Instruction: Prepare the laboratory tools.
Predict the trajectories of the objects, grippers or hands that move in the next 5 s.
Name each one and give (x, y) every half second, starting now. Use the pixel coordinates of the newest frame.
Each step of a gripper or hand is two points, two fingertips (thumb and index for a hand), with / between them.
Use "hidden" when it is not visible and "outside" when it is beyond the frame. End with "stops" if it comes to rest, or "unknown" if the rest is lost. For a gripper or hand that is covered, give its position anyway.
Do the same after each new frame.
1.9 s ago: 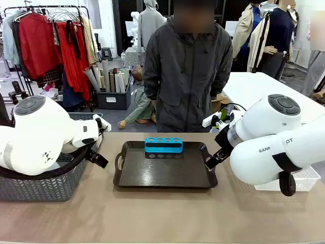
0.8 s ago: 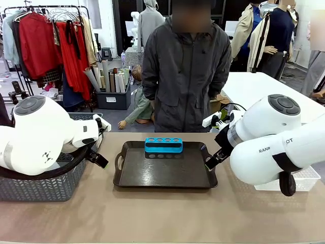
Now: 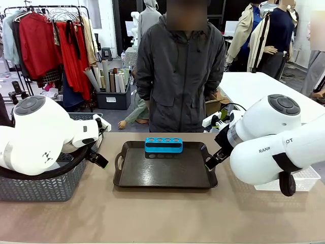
left gripper: (105, 168)/(104, 166) (111, 170)/(110, 168) (120, 159)/(119, 156) (117, 135)/(117, 132) (117, 117)/(118, 115) (120, 110)/(120, 108) (120, 108)/(121, 106) (118, 108)/(118, 105) (103, 105)/(103, 103) (86, 107)/(85, 104) (88, 107)/(84, 105)
right gripper: (207, 169)/(206, 166) (200, 170)/(199, 167) (198, 161)/(197, 158) (204, 137)/(203, 134) (208, 119)/(207, 116) (210, 113)/(209, 110) stops
hand on the right: outside outside outside outside outside (205, 128)/(206, 132) (209, 131)/(211, 136) (221, 130)/(225, 134) (244, 125)/(248, 124) (245, 143)/(252, 146) (244, 149)/(252, 159)

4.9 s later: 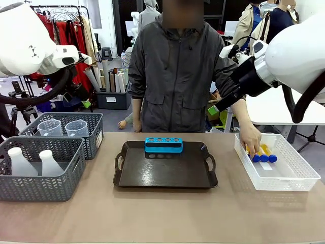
clear plastic measuring cup: (77, 133) (77, 133) (77, 133) (77, 133) (77, 133) (77, 133) (79, 131) (79, 124) (81, 108) (94, 85) (113, 82)
yellow test tube with blue cap: (247, 153) (248, 153) (251, 146) (256, 125) (229, 89) (194, 89) (178, 62) (176, 34) (174, 14) (174, 10) (175, 11)
yellow test tube with blue cap: (261, 153) (266, 154) stops
yellow test tube with blue cap: (269, 153) (273, 154) stops
left gripper: (89, 106)/(86, 104) (83, 112)/(76, 109) (83, 125)/(64, 123) (85, 128)/(63, 126) (84, 132)/(62, 131) (83, 137)/(63, 135) (78, 137)/(69, 135) (75, 128)/(69, 126) (74, 113)/(70, 110) (82, 91)/(80, 89) (99, 88)/(98, 86)
hand on the right: (244, 149)/(251, 158) (245, 150)/(253, 162) (249, 147)/(260, 149) (254, 123)/(265, 121) (230, 87)/(237, 85) (198, 86)/(192, 84) (180, 54)/(174, 47) (178, 25)/(170, 19) (177, 5)/(168, 1) (177, 2)/(168, 0) (179, 2)/(170, 0)

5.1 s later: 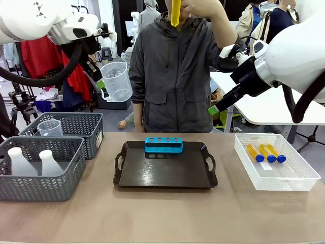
clear plastic measuring cup: (116, 82) (116, 83) (134, 102) (152, 120) (155, 122) (154, 120) (153, 118) (156, 121) (169, 130) (177, 141) (186, 152)
yellow test tube with blue cap: (176, 11) (177, 25) (176, 63) (175, 101) (175, 118) (176, 130) (176, 140) stops
left gripper: (103, 88)/(101, 85) (103, 88)/(101, 86) (120, 105)/(119, 102) (137, 122)/(136, 119) (140, 123)/(139, 120) (139, 121)/(138, 118) (138, 119)/(137, 116) (141, 121)/(140, 118) (154, 129)/(154, 126) (163, 139)/(162, 136) (172, 149)/(171, 146)
hand on the left: (143, 132)/(141, 138) (143, 132)/(141, 138) outside outside outside outside outside outside (149, 131)/(147, 137) stops
hand on the right: (179, 2)/(171, 0) (180, 11)/(172, 3) (179, 51)/(172, 46) (178, 91)/(172, 89) (181, 105)/(179, 105) (185, 112)/(188, 113) (196, 123)/(202, 124) (212, 130)/(215, 133) (215, 134)/(218, 138) (231, 144)/(240, 147) (248, 154)/(261, 157)

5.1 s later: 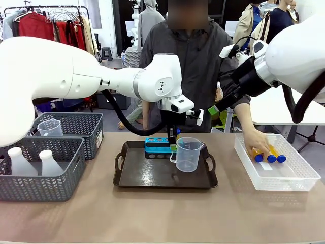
orange test tube with blue cap: (255, 153) (240, 133) (217, 102) (198, 72) (180, 42) (182, 25) (178, 12) (176, 9) (174, 15) (172, 22) (169, 69)
left gripper: (174, 151)/(173, 148) (172, 152)/(172, 148) (170, 151)/(170, 146) (168, 150)/(168, 143) (167, 148)/(167, 140) (159, 135)/(158, 128) (131, 120)/(127, 114) (98, 117)/(87, 111) (84, 122)/(70, 114) (70, 127)/(53, 117) (56, 134)/(34, 127)
hand on the left: (149, 128)/(147, 134) (149, 128)/(147, 134) (148, 129)/(146, 135) (146, 130)/(144, 135) stops
hand on the right: (251, 156)/(266, 159) (240, 134)/(247, 134) (221, 98)/(217, 94) (203, 65)/(197, 59) (184, 33)/(179, 26) (186, 16)/(178, 9) (182, 4)/(172, 0) (180, 1)/(171, 0) (178, 5)/(169, 2) (175, 10)/(166, 3) (172, 59)/(164, 54)

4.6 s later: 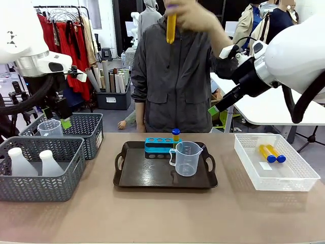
white conical flask: (22, 167) (22, 167) (22, 167) (22, 167) (22, 167) (22, 167) (22, 167) (24, 149) (27, 118) (55, 88) (72, 79)
orange test tube with blue cap: (172, 23) (169, 80) (167, 130) (167, 135) (168, 140) stops
yellow test tube with blue cap: (276, 154) (276, 154) (276, 154) (276, 154) (276, 154) (276, 154) (276, 154) (276, 153) (277, 153) (249, 127) (203, 89)
left gripper: (68, 128)/(50, 118) (53, 135)/(29, 129) (38, 144)/(8, 141) (30, 151)/(4, 149) (24, 157)/(1, 156) (22, 156)/(4, 155) (21, 155)/(7, 155) (23, 135)/(9, 134) (26, 103)/(11, 99) (56, 74)/(41, 68) (74, 65)/(60, 57)
hand on the left: (144, 131)/(142, 137) (144, 131)/(142, 136) (144, 130)/(142, 136) (149, 130)/(147, 135) (153, 130)/(151, 135) (156, 129)/(154, 135) (155, 129)/(153, 134) (150, 128)/(148, 134) (151, 129)/(149, 134) (148, 129)/(146, 135) (144, 130)/(142, 136)
hand on the right: (175, 11)/(166, 4) (172, 71)/(164, 67) (169, 121)/(163, 120) (184, 123)/(184, 124) (198, 125)/(204, 128) (210, 127)/(216, 131) (224, 125)/(229, 128) (246, 129)/(253, 132) (268, 150)/(281, 152) (248, 126)/(253, 126) (204, 87)/(201, 82)

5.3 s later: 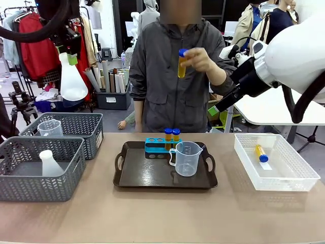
white conical flask: (72, 78) (73, 78) (104, 64) (135, 69) (154, 81) (156, 102) (155, 107) (151, 106) (148, 105) stops
yellow test tube with blue cap: (182, 64) (180, 33) (179, 6) (177, 4) (176, 17) (168, 69) (160, 115) (160, 124) (160, 133) (159, 140) (159, 140)
left gripper: (74, 65)/(60, 56) (74, 65)/(61, 56) (105, 50)/(95, 42) (138, 57)/(129, 50) (157, 71)/(151, 63) (160, 92)/(154, 84) (158, 96)/(153, 88) (155, 94)/(149, 87) (151, 93)/(145, 85) stops
hand on the left: (143, 131)/(141, 136) (143, 132)/(141, 137) (142, 132)/(140, 138) (142, 132)/(140, 138) (142, 132)/(140, 138) (143, 132)/(141, 137) (144, 131)/(142, 136) (146, 130)/(143, 136) (147, 130)/(145, 135) (149, 129)/(147, 135) (150, 129)/(148, 135)
hand on the right: (181, 65)/(184, 53) (177, 28)/(182, 17) (182, 1)/(178, 0) (181, 0)/(176, 0) (179, 9)/(175, 2) (167, 64)/(167, 56) (162, 108)/(158, 103) (175, 112)/(175, 109) (188, 116)/(192, 115) (201, 119)/(208, 121) (213, 119)/(218, 124)

